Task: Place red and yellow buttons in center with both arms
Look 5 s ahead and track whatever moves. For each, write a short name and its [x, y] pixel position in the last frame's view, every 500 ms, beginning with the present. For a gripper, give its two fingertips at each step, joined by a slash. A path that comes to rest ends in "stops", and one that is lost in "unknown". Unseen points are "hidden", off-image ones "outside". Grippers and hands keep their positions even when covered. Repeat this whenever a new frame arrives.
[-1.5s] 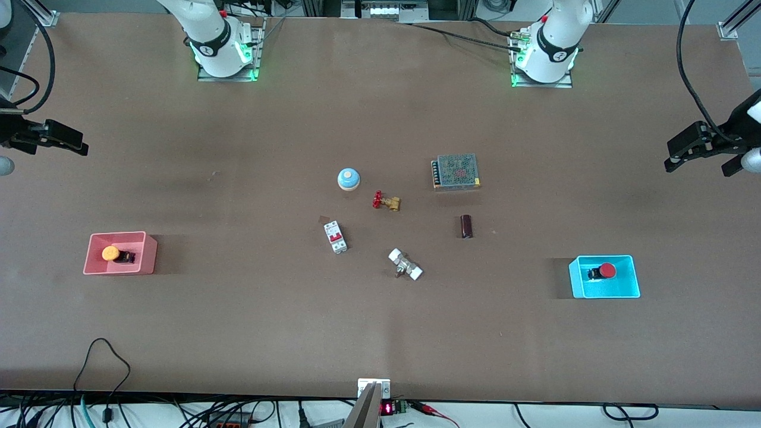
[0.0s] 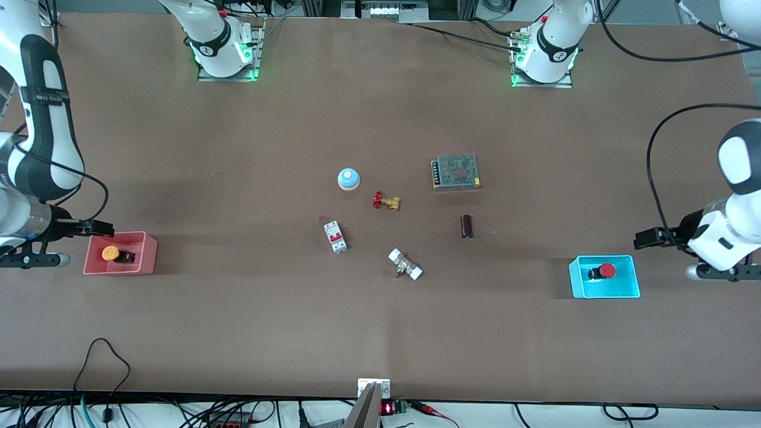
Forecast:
yellow push button: [117, 254] [117, 254] [117, 254] [117, 254] [117, 254] [117, 254] [114, 254] [107, 247] [122, 239] [202, 237] [234, 238]
red push button: [603, 271] [603, 271] [603, 271] [603, 271] [603, 271] [603, 271] [608, 270] [609, 266] [573, 260] [535, 258] [514, 261]
robot's left gripper: [636, 247]/[675, 247] [611, 262]/[647, 264] [597, 270]/[631, 272] [591, 273]/[621, 275] [592, 272]/[616, 274] [595, 271]/[615, 273] [602, 271]/[618, 272] [612, 266]/[629, 268] [568, 261]/[585, 261] [528, 261]/[543, 260] [506, 264]/[520, 263]
robot's right gripper: [73, 234]/[110, 234] [87, 246]/[122, 245] [93, 252]/[127, 250] [94, 253]/[128, 251] [97, 255]/[129, 253] [104, 256]/[127, 254] [108, 257]/[122, 256] [93, 249]/[107, 247] [111, 243]/[126, 241] [202, 238]/[217, 237] [227, 240]/[241, 239]

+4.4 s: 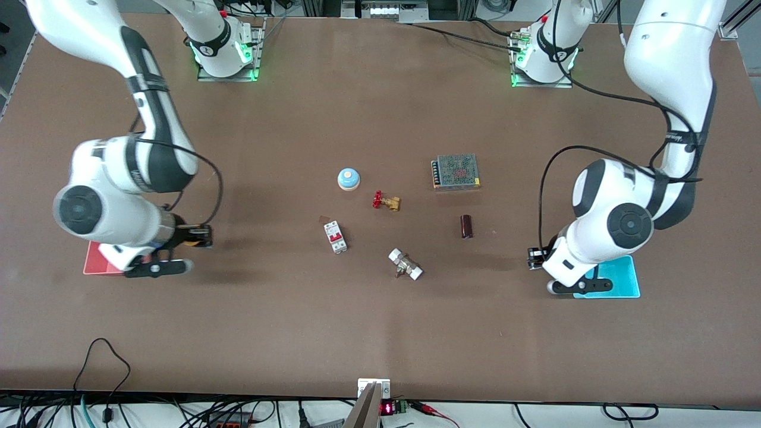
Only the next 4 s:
yellow push button: [197, 237] [229, 238] [252, 241] [259, 243] stops
red push button: [539, 258] [517, 260] [503, 261] [496, 260] stops
robot's left gripper: [534, 260]/[549, 259] [506, 264]/[521, 263] [502, 264]/[516, 262] [493, 262]/[507, 260] [487, 262]/[508, 259] [497, 267]/[532, 263] [540, 254]/[579, 252] [592, 238]/[636, 238] [629, 222]/[677, 222]
robot's right gripper: [191, 240]/[206, 239] [224, 240]/[238, 238] [242, 245]/[255, 244] [253, 247]/[266, 246] [243, 250]/[273, 249] [205, 257]/[241, 257] [140, 227]/[179, 232] [32, 194]/[80, 196] [27, 172]/[75, 172]

